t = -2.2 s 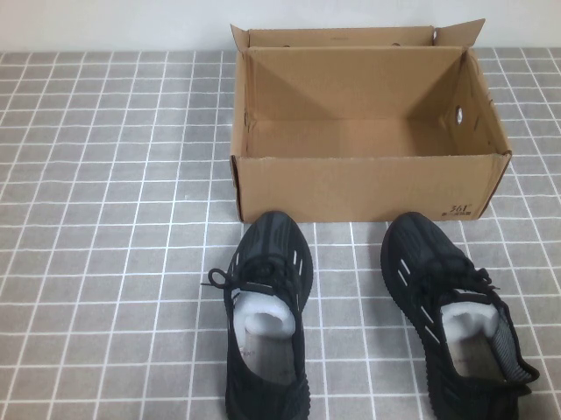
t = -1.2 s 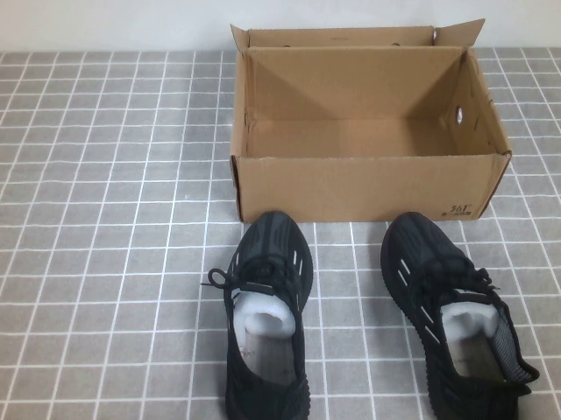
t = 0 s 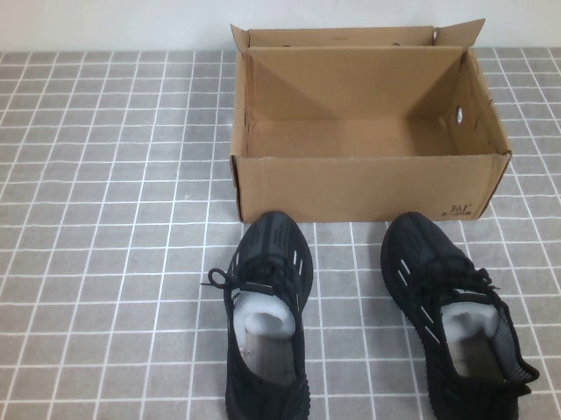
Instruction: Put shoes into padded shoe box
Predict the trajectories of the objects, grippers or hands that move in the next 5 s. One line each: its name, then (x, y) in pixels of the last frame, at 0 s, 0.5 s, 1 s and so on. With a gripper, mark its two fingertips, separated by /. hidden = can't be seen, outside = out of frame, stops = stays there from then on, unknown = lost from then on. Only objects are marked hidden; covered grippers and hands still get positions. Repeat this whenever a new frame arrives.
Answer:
black sneaker: (456, 318) (456, 318) (456, 318) (456, 318) (456, 318) (456, 318) (456, 318) (453, 320) (441, 296) (395, 205) (344, 118)
robot's right gripper: outside outside outside outside outside (496, 302)/(505, 276) (471, 304)/(478, 270) (458, 303)/(462, 286) (466, 256)/(467, 254) (440, 127)/(442, 126) (387, 30)/(389, 30)

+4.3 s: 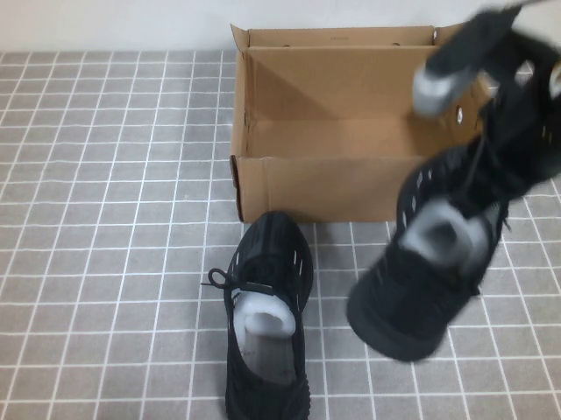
black sneaker: (427, 256) (347, 128) (340, 103) (347, 99) (351, 105) (351, 114) (352, 119) stops
robot's right gripper: (460, 189)/(461, 187) (402, 52)/(404, 51) (366, 38)/(368, 39) (386, 62)/(388, 63) (354, 62)/(356, 63) (347, 15)/(372, 15) outside outside outside outside outside

